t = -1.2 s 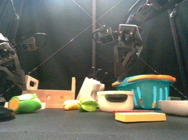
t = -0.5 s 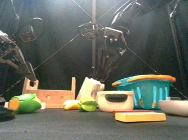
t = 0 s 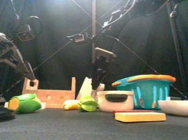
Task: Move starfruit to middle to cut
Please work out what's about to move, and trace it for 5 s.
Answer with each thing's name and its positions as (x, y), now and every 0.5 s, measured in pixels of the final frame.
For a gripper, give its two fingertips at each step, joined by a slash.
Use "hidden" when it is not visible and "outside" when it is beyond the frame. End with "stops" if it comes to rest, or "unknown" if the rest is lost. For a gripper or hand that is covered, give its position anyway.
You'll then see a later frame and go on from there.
green starfruit: (88, 104) (87, 104) (86, 103) (84, 102) (79, 96) (74, 91) (69, 77) (76, 76) (90, 85) (95, 92) (94, 98)
left gripper: (32, 80)/(35, 79) (31, 82)/(34, 81) (31, 83)/(33, 82) (30, 84)/(33, 83) stops
right gripper: (95, 90)/(93, 86) (92, 96)/(91, 91) (89, 102)/(88, 96) (85, 105)/(85, 98) (80, 98)/(83, 93) (74, 91)/(80, 87) (66, 74)/(77, 75) (72, 70)/(86, 75) (84, 80)/(98, 89) (88, 86)/(103, 97) (87, 89)/(104, 102)

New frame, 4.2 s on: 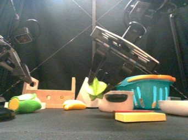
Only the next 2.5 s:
green starfruit: (96, 89) (95, 95) (93, 100) (93, 105) stops
right gripper: (89, 84)/(102, 94) (87, 87)/(104, 99) (86, 91)/(105, 104) (85, 94)/(106, 108) (84, 94)/(105, 108) (83, 93)/(103, 107)

